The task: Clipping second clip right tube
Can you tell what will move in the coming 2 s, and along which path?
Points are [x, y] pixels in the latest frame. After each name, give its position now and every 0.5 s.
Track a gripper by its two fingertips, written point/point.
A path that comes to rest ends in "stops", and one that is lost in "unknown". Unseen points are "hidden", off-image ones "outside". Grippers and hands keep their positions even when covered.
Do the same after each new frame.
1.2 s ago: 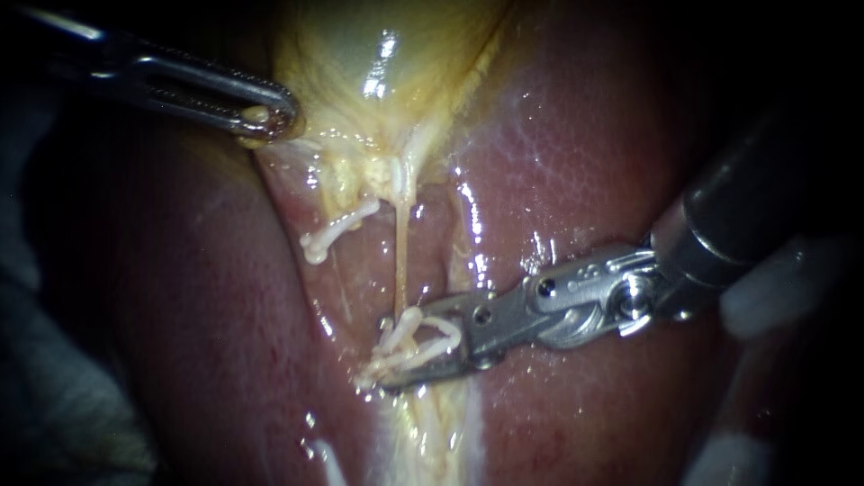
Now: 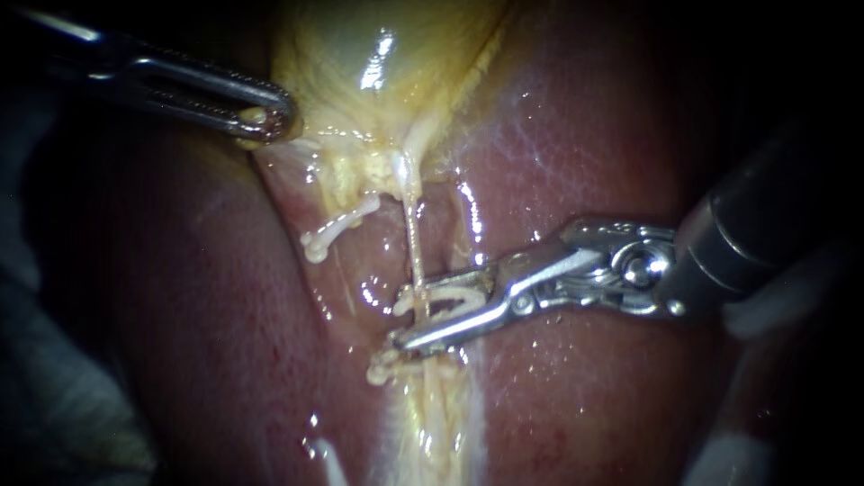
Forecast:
white surgical clip: [440, 309] [425, 303] [417, 308] [417, 318] [412, 330]
right gripper: [402, 293]/[396, 343] [386, 292]/[384, 334] [373, 303]/[376, 339] [372, 315]/[376, 346] [365, 333]/[369, 351]

